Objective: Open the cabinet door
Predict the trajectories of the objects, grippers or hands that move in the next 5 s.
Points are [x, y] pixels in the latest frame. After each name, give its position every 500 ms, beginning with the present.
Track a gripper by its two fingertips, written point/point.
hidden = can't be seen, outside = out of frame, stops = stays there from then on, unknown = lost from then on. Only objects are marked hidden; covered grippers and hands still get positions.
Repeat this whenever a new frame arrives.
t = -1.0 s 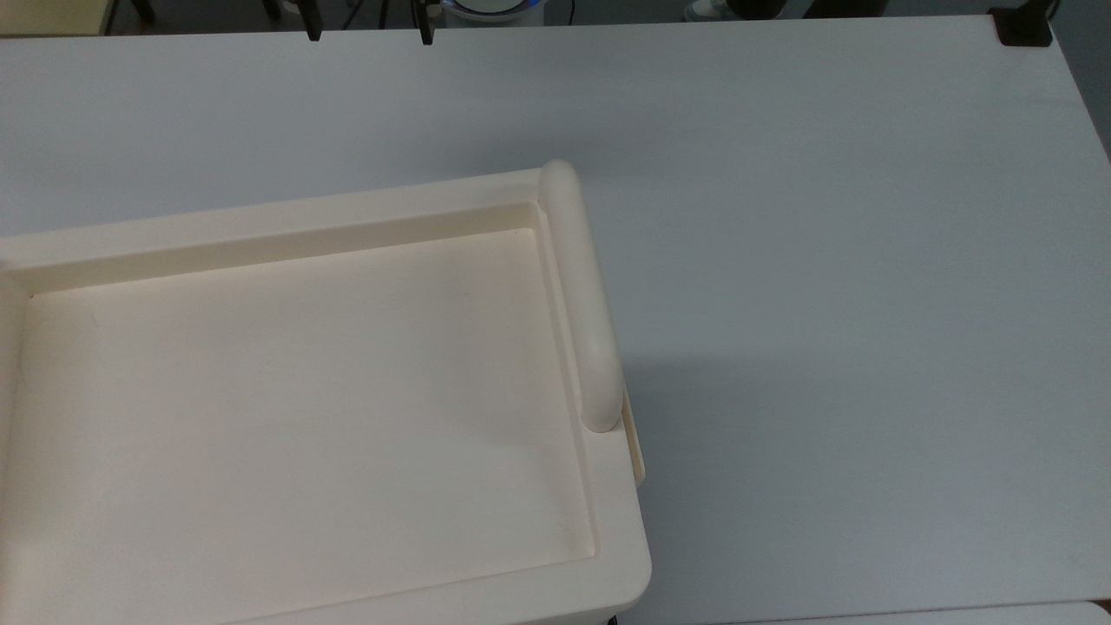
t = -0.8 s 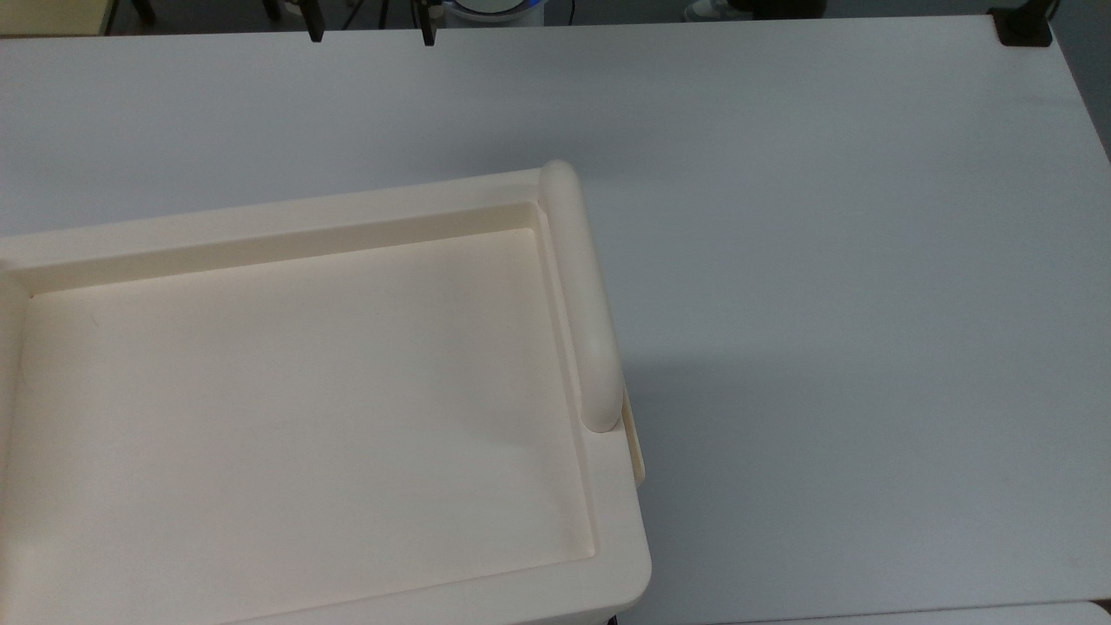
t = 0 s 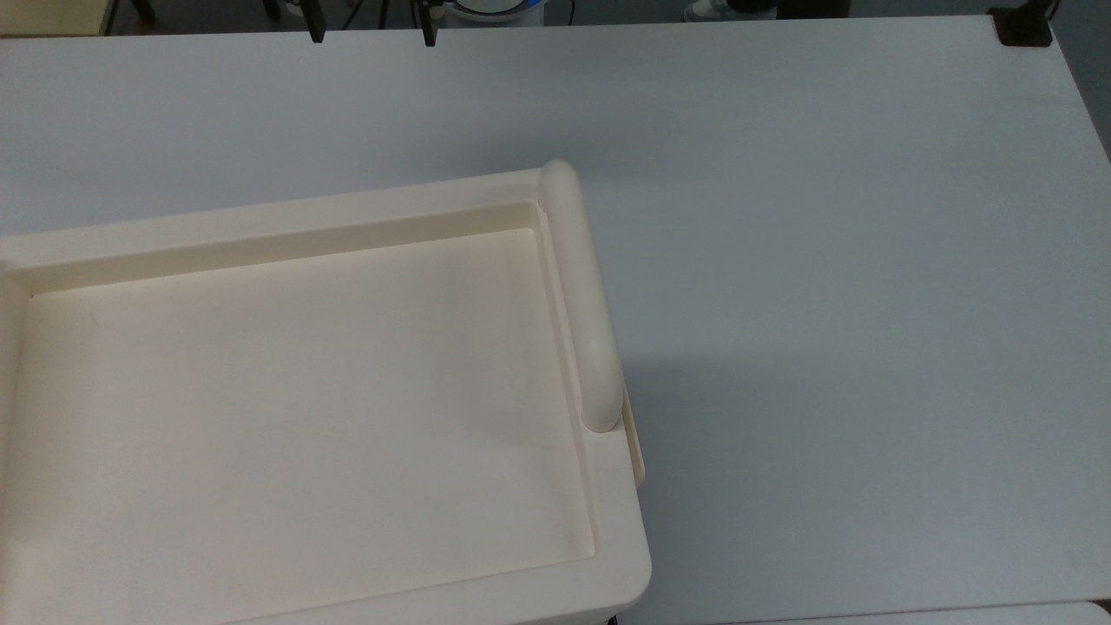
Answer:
cream cabinet door: hidden hidden hidden hidden hidden hidden hidden hidden hidden [326, 256] [299, 207]
gripper: [329, 44]/[429, 46] [332, 48]/[432, 51] [337, 78]/[440, 80] [340, 126]/[443, 126] [425, 207]/[496, 204] [458, 232]/[520, 227] [477, 257]/[518, 254] [483, 262]/[505, 261] [482, 259]/[504, 258] [464, 201]/[486, 200] [386, 109]/[414, 107]

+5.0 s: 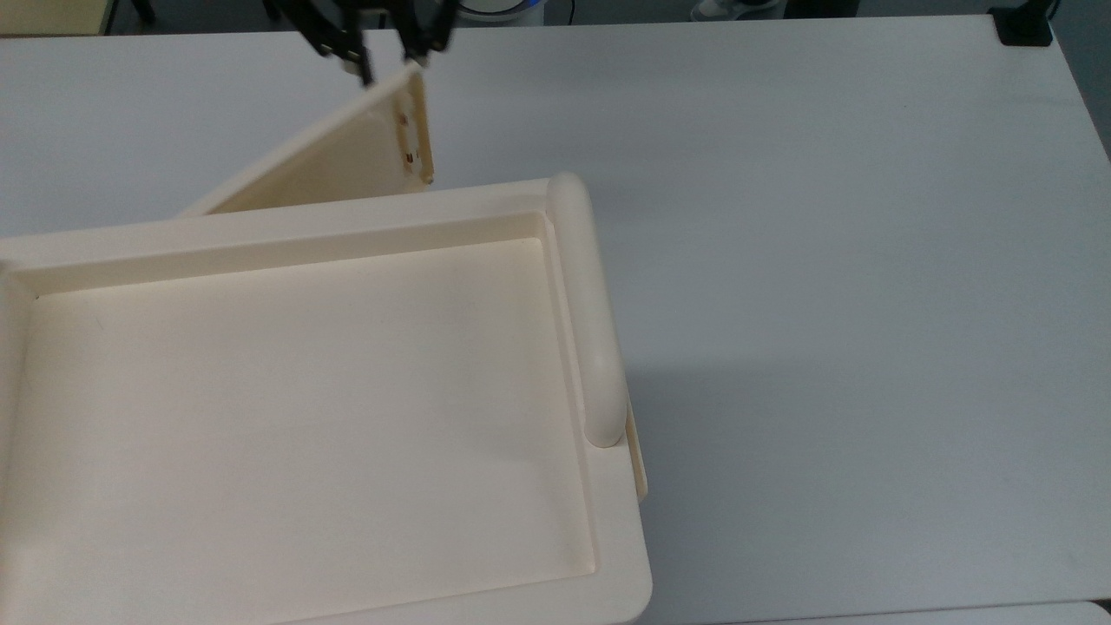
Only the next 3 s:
cream cabinet door: [299, 207] [242, 175] [208, 157] [198, 154] stops
gripper: [385, 109]/[414, 106] [186, 20]/[289, 28] outside outside outside outside [363, 30]/[464, 30]

